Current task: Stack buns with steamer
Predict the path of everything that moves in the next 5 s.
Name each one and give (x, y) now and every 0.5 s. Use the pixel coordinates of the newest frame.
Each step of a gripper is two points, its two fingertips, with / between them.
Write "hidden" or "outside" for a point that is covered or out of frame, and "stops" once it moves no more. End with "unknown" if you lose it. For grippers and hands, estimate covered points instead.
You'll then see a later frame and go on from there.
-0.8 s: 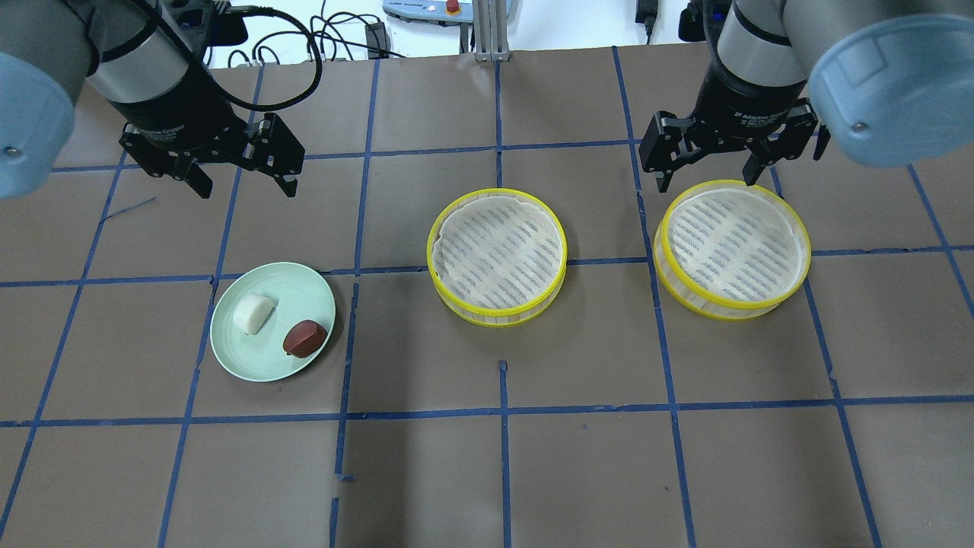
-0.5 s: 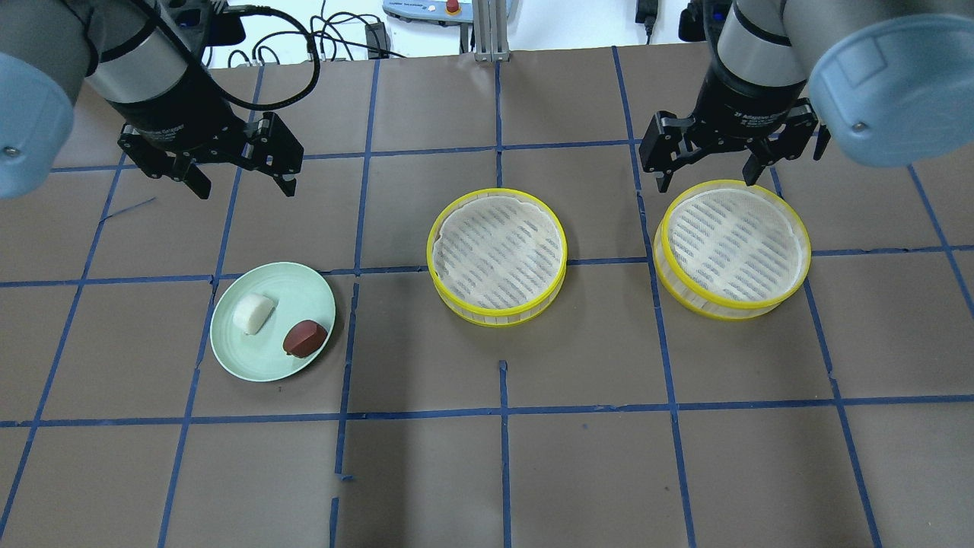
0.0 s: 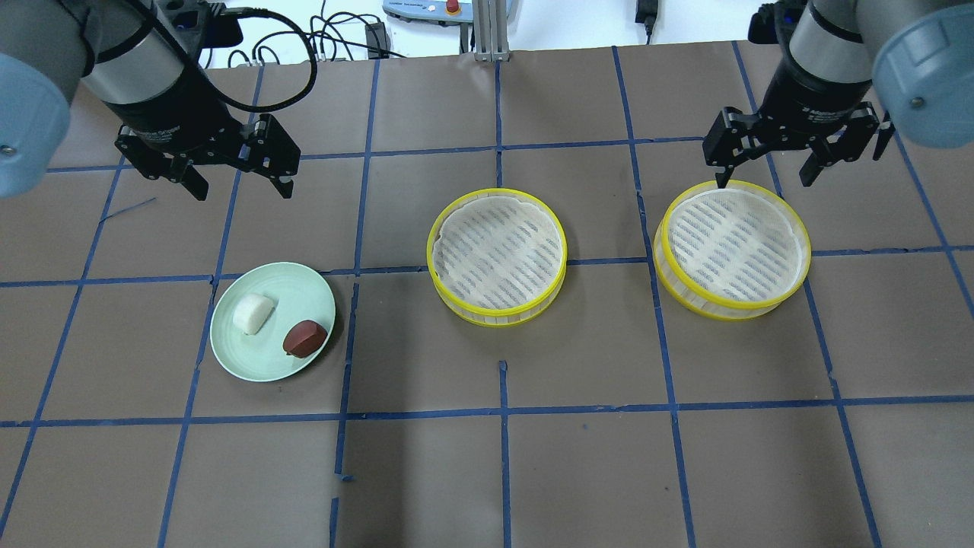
white bun: (253, 314) (253, 314) (253, 314) (252, 313) (251, 312) (318, 288) (388, 263) (444, 247) (454, 250) (461, 244) (461, 244)
yellow steamer tray: (732, 248) (732, 248) (732, 248) (733, 243) (733, 235) (733, 224) (732, 212) (725, 203) (670, 200) (587, 204) (522, 222)
robot's left gripper: (210, 195)/(287, 192) (195, 226)/(263, 228) (210, 287)/(266, 288) (230, 297)/(279, 298) (234, 298)/(278, 300) (254, 298)/(260, 298) (321, 230)/(326, 229) (453, 233)/(460, 232) (439, 238)/(490, 223) (366, 220)/(423, 220) (288, 286)/(340, 293)
robot's right gripper: (718, 181)/(796, 180) (758, 186)/(819, 182) (774, 221)/(824, 216) (785, 231)/(803, 230) (794, 228)/(800, 228) (818, 203)/(823, 203) (807, 193)/(813, 193) (799, 195)/(805, 195) (744, 194)/(750, 193) (651, 200)/(657, 200) (588, 220)/(594, 221)

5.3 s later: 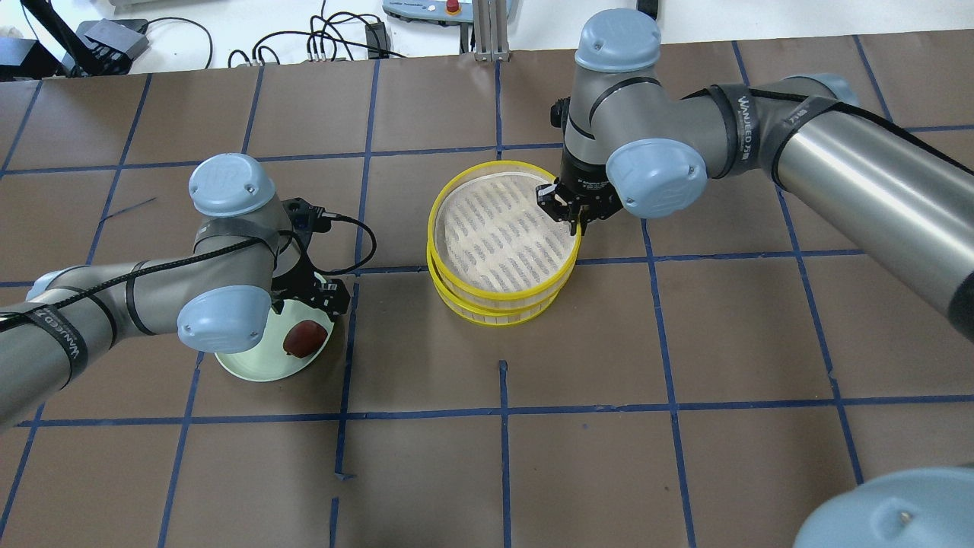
brown bun: (304, 338) (301, 337) (301, 314) (315, 261) (341, 218) (413, 206) (490, 214) (508, 212) (524, 210) stops
robot's left gripper: (284, 310)/(334, 317) (299, 329)/(323, 332) (303, 306)/(311, 307) (314, 253)/(322, 254) (343, 203)/(348, 203) (405, 182)/(410, 181) (453, 189)/(484, 181) (403, 161)/(463, 154) (259, 161)/(324, 160) (197, 181)/(270, 182) (180, 204)/(256, 206)
robot's right gripper: (574, 231)/(580, 231) (568, 236)/(573, 236) (559, 238)/(565, 238) (554, 237)/(570, 237) (553, 208)/(606, 207) (672, 146)/(745, 155) (704, 140)/(784, 152) stops

